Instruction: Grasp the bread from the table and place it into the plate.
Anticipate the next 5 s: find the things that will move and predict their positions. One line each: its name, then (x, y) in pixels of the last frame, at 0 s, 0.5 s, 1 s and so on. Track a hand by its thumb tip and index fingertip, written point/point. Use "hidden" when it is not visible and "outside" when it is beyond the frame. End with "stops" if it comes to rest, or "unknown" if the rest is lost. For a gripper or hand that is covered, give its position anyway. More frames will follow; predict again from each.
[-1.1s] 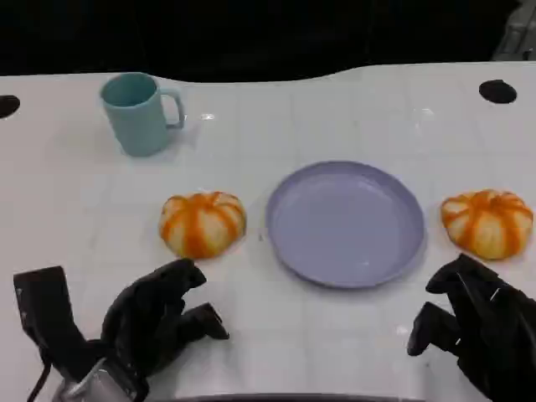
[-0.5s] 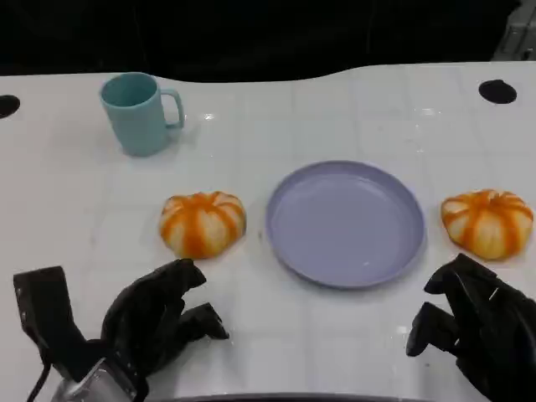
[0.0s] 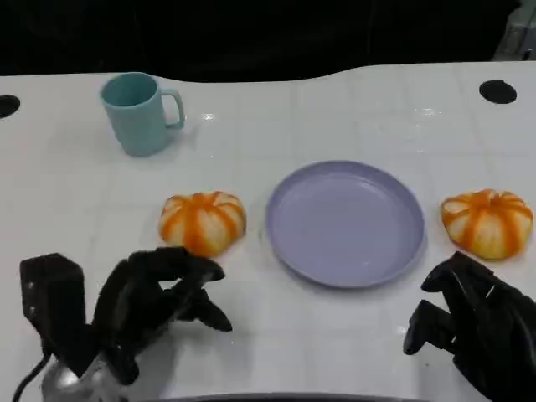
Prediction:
orange striped bread roll: (203, 225) (203, 225) (203, 225) (203, 225) (203, 225) (204, 226) (205, 219) (219, 186) (281, 149) (340, 152) (342, 179)
left robot hand: (229, 327)/(221, 276) (226, 302)/(240, 222) (191, 274)/(229, 187) (182, 264)/(231, 183) (182, 256)/(228, 187) (188, 254)/(225, 197) (191, 248)/(219, 200) (206, 218)/(228, 174) (267, 184)/(289, 138) (322, 186)/(347, 137) (326, 210)/(354, 157)
right robot hand: (408, 351)/(425, 287) (406, 348)/(422, 284) (409, 348)/(425, 284) (408, 350)/(426, 285) (409, 354)/(426, 289) (410, 357)/(427, 292) (411, 359)/(428, 293) (413, 359)/(431, 294) (412, 360)/(429, 295) (408, 360)/(425, 296) (407, 363)/(424, 299)

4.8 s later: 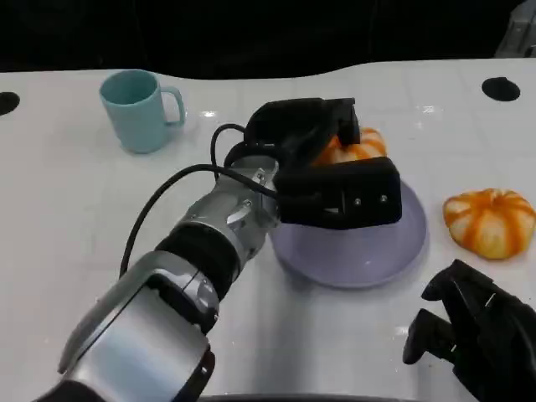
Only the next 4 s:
orange striped bread roll: (344, 160) (338, 207) (337, 215) (336, 224) stops
left robot hand: (326, 193)/(352, 142) (326, 235)/(357, 179) (341, 232)/(357, 174) (356, 228)/(358, 169) (347, 174)/(345, 118) (301, 191)/(291, 130) (251, 278)/(223, 216) (247, 329)/(217, 265) (249, 340)/(220, 277)

